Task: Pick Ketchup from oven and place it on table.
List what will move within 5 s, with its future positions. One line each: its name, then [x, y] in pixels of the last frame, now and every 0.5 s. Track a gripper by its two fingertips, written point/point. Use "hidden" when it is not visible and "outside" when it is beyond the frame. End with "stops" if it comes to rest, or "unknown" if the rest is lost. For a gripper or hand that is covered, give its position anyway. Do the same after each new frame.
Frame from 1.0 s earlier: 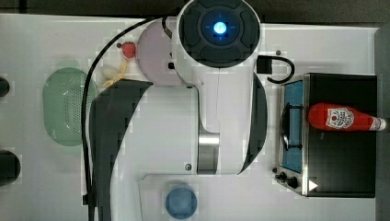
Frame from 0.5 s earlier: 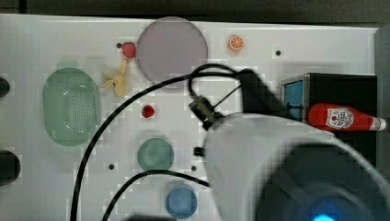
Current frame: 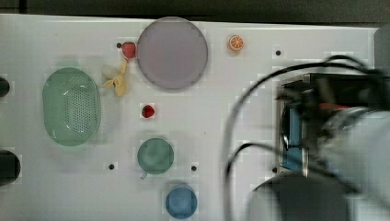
red ketchup bottle: [344, 118] [344, 118] [344, 118] [344, 118] [345, 118] [342, 112] [336, 99] [308, 95] [264, 96] [221, 98] [215, 104]
gripper: [309, 143]/[290, 100] [359, 157]/[354, 119] [359, 136]/[359, 100] [348, 135]/[347, 103] [339, 136]/[339, 107] [343, 131]/[343, 110] [345, 123]/[341, 96] [275, 106]/[259, 79] [211, 114]/[193, 95] [206, 128]/[192, 114] [213, 132]/[201, 118]

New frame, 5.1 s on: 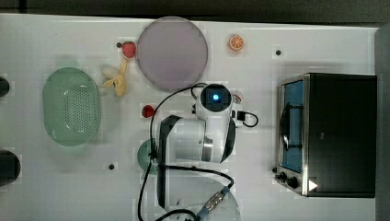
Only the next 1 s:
gripper: [217, 135]/[204, 120] [213, 133]/[196, 114] [209, 99]/[186, 73]

